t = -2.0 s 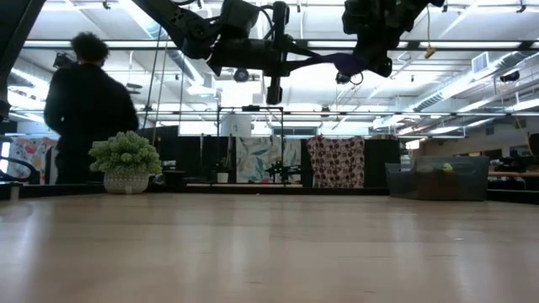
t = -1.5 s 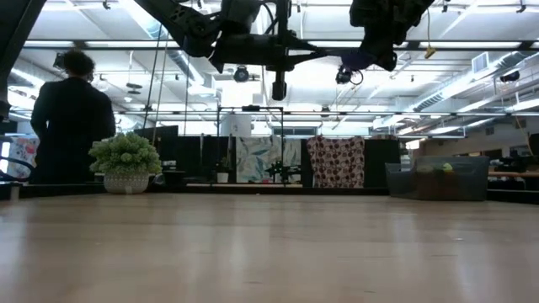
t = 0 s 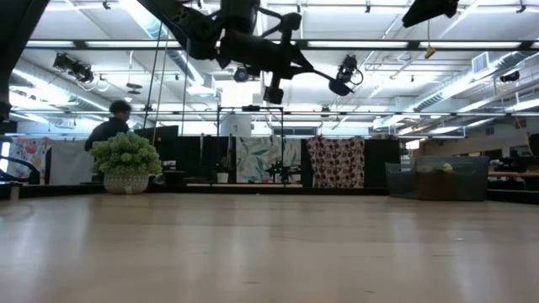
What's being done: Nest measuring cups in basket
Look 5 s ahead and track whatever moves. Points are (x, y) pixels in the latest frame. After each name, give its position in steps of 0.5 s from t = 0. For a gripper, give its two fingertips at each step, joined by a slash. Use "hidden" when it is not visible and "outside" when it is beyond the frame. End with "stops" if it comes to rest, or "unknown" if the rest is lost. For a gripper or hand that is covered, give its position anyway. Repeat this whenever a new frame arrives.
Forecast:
purple hairbrush: (334, 83) (360, 74) (403, 77) (410, 83) (417, 90) (429, 85) (431, 82) (429, 82) (430, 81) (431, 78) (433, 76)
robot's left gripper: (315, 69)/(316, 68) (340, 61)/(340, 60) (382, 68)/(382, 67) (391, 97)/(391, 96) (393, 89)/(393, 88) (404, 78)/(404, 78) (408, 76)/(408, 75) (409, 77)/(409, 77) (409, 84)/(409, 83) (408, 77)/(408, 76) (413, 70)/(413, 69)
robot's right gripper: (402, 23)/(403, 27) (438, 12)/(438, 14) outside/(463, 1) (464, 2)/(464, 4) (482, 31)/(476, 33) (463, 65)/(456, 63) (452, 84)/(445, 80) (450, 85)/(443, 81) (449, 85)/(443, 80) (449, 85)/(443, 80) (445, 82)/(440, 77)

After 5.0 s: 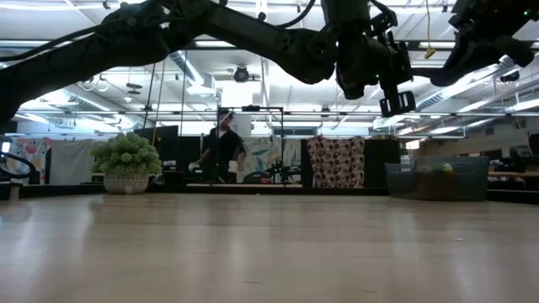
purple hairbrush: (433, 76) (438, 76) (443, 78) (450, 82) (448, 88) (443, 98) (444, 98) (442, 96) (440, 95) (440, 95) (442, 105)
robot's left gripper: (413, 70)/(413, 69) (416, 66)/(416, 65) (438, 72)/(438, 69) (469, 76)/(470, 72) (446, 75)/(446, 73) (413, 28)/(413, 27) (414, 19)/(414, 18) (414, 13)/(413, 11) (412, 11)/(412, 10) (402, 17)/(401, 16) (362, 43)/(362, 42)
robot's right gripper: (445, 82)/(440, 77) (444, 81)/(443, 80) (459, 90)/(457, 89) (465, 93)/(463, 92) (466, 99)/(465, 98) (463, 110)/(461, 110) (461, 111)/(461, 111) (465, 108)/(463, 108) (450, 114)/(450, 113) (439, 99)/(440, 99) (435, 107)/(436, 107)

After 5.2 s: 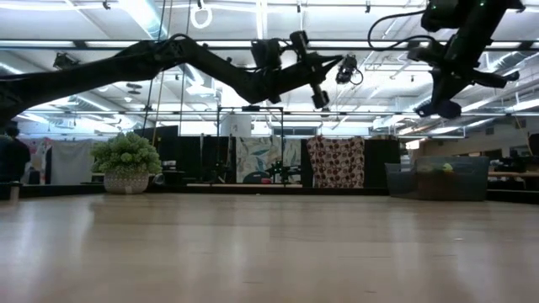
purple hairbrush: (440, 109) (452, 113) (447, 111) (441, 109) (435, 108) (421, 143) (411, 171) stops
robot's left gripper: (346, 54)/(346, 54) (325, 67)/(325, 66) (318, 70)/(318, 70) (318, 71)/(317, 70) (326, 66)/(326, 65) (326, 66)/(326, 65) (326, 66)/(326, 65) (328, 76)/(328, 75) (355, 101)/(355, 101) (344, 94)/(344, 94) (348, 68)/(348, 68)
robot's right gripper: (432, 110)/(433, 110) (436, 113)/(438, 114) (400, 125)/(402, 125) (410, 131)/(410, 131) (425, 147)/(425, 147) (429, 163)/(429, 163) (427, 166)/(426, 165) (420, 143)/(422, 143) (437, 136)/(441, 137) (428, 123)/(430, 124) (420, 83)/(421, 84)

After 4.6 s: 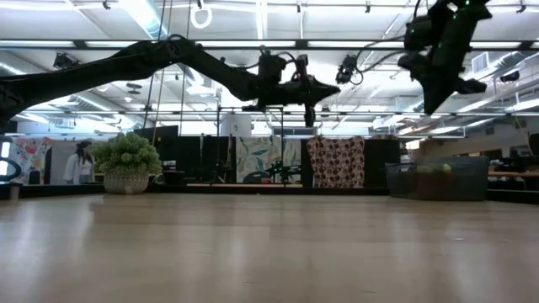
robot's left gripper: (342, 89)/(342, 88) (348, 78)/(348, 78) (348, 115)/(348, 115) (350, 127)/(350, 127) (351, 127)/(351, 127) (350, 128)/(350, 127) (343, 128)/(343, 128) stops
robot's right gripper: (425, 116)/(427, 117) (422, 83)/(423, 83) (432, 115)/(432, 115) (398, 151)/(398, 151) (379, 159)/(380, 159) (388, 165)/(388, 165) (398, 169)/(398, 169) (403, 169)/(403, 169) (406, 140)/(406, 140) (423, 135)/(425, 135) (434, 148)/(436, 149)

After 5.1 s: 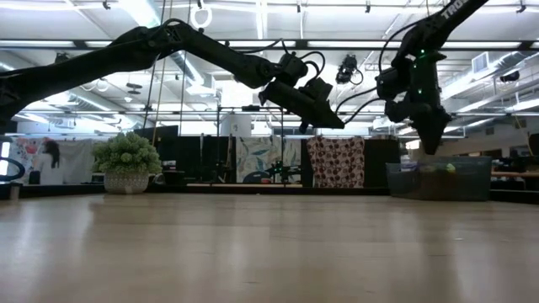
colorful measuring cup set: (439, 179) (436, 178) (423, 172) (415, 175) (415, 175) (414, 175) (414, 175) (416, 175) stops
robot's left gripper: (344, 126)/(345, 126) (344, 126)/(345, 126) (344, 126)/(345, 126) (344, 126)/(345, 126) (345, 125)/(345, 125) (344, 126)/(344, 126) (344, 126)/(344, 126) (344, 126)/(345, 126) (353, 121)/(353, 121) (364, 140)/(364, 140) (374, 159)/(375, 159)
robot's right gripper: (429, 154)/(432, 154) (427, 167)/(430, 166) (424, 170)/(425, 168) (423, 168)/(424, 166) (386, 154)/(388, 153) (374, 163)/(375, 162) (379, 166)/(379, 167) (390, 164)/(390, 164) (397, 138)/(398, 139) (433, 145)/(437, 146) (447, 163)/(451, 163)

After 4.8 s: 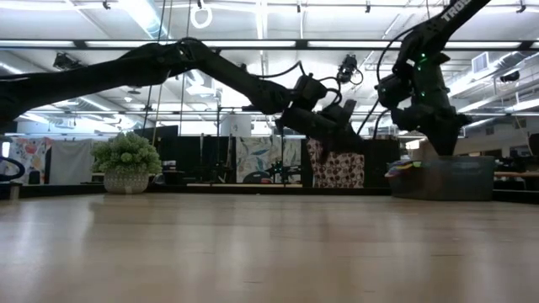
colorful measuring cup set: (419, 175) (419, 175) (419, 175) (414, 175) (409, 176) stops
robot's left gripper: (371, 152)/(371, 151) (384, 159)/(384, 158) (386, 159)/(386, 158) (371, 157)/(371, 157) (370, 145)/(370, 145) (356, 149)/(356, 149) (355, 148)/(356, 147) (356, 146)/(356, 146) (357, 140)/(357, 140) (339, 134)/(339, 134) (357, 136)/(357, 136)
robot's right gripper: (443, 159)/(447, 159) (439, 173)/(444, 173) (426, 175)/(430, 175) (404, 160)/(407, 162) (385, 154)/(387, 155) (377, 167)/(379, 167) (378, 160)/(380, 161) (401, 148)/(402, 150) (419, 141)/(420, 143) (438, 132)/(438, 135) (440, 102)/(440, 103)

